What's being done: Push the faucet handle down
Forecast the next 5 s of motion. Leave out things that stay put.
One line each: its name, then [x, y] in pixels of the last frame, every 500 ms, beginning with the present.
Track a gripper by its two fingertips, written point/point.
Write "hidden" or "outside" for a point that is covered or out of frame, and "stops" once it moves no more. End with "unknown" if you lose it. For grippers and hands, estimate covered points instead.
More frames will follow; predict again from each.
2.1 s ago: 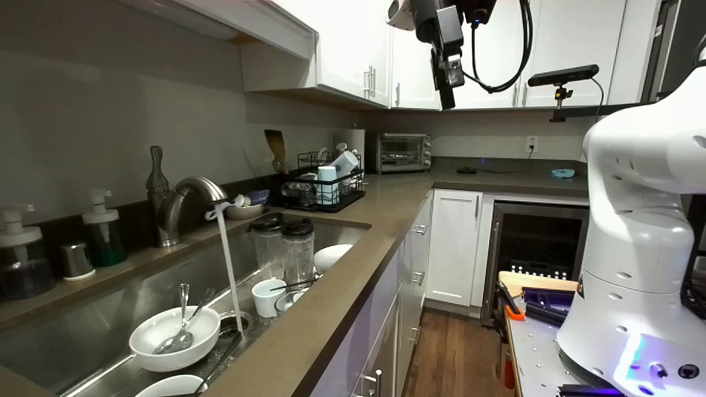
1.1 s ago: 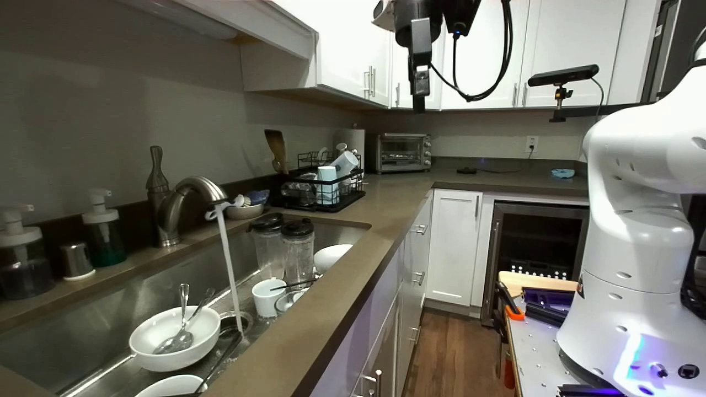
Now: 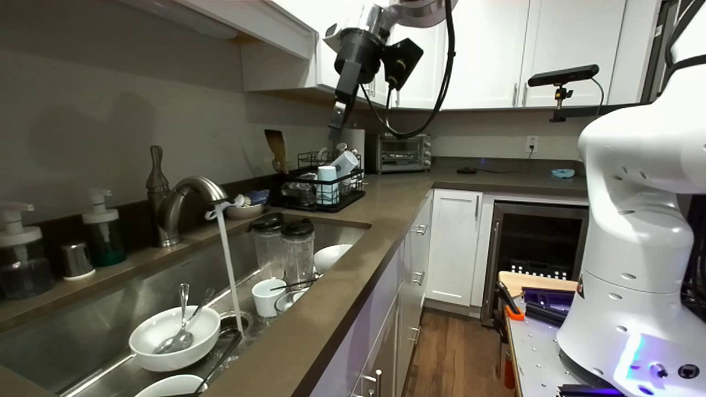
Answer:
gripper: [335, 140]/[335, 130] [301, 141]/[294, 133] [277, 140]/[260, 130] [250, 134]/[225, 123] [239, 134]/[213, 132] [231, 133]/[209, 142] [202, 119]/[181, 132] [190, 109]/[181, 114] [172, 102]/[172, 102] [171, 109]/[171, 109] [160, 123]/[160, 123]

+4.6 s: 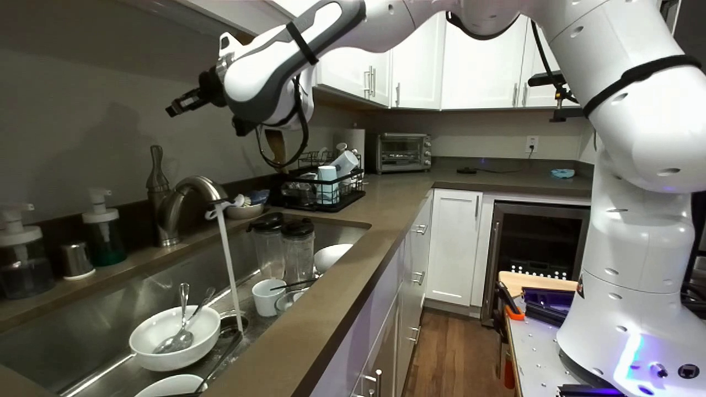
gripper: [170, 112]/[170, 112] [156, 124]/[156, 124] [149, 128]/[149, 128] [150, 125]/[150, 125] [144, 130]/[144, 130] [144, 141]/[144, 141] [151, 146]/[151, 146] [150, 147]/[150, 147] [151, 147]/[150, 147] [152, 148]/[151, 148] [162, 150]/[161, 151]

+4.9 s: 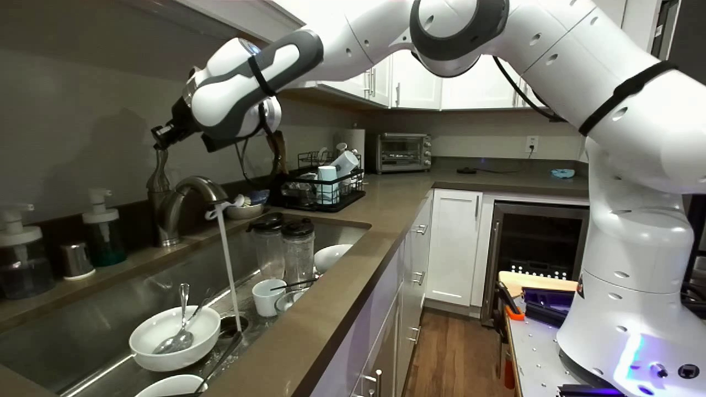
gripper: [159, 150]/[159, 150] [181, 167]/[181, 167] [185, 159]/[185, 159] [168, 142]/[168, 142] [156, 135]/[155, 135] [151, 146]/[150, 146] [151, 148]/[151, 148] [153, 148]/[153, 148] [160, 152]/[160, 152] [165, 155]/[165, 155] [184, 150]/[184, 150]

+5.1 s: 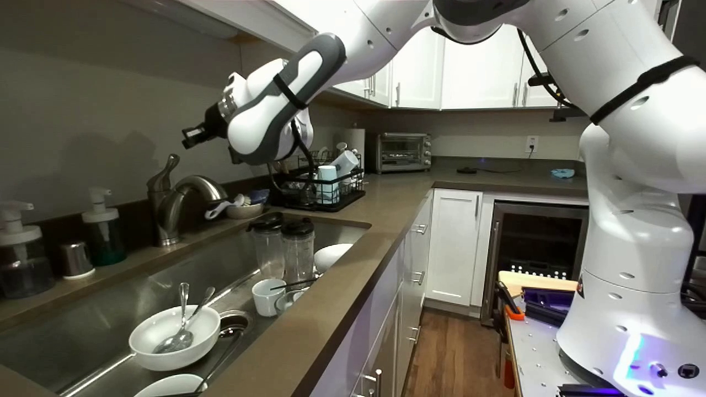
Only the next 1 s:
gripper: [186, 146]/[186, 146] [194, 114]/[194, 114] [223, 127]/[223, 127]

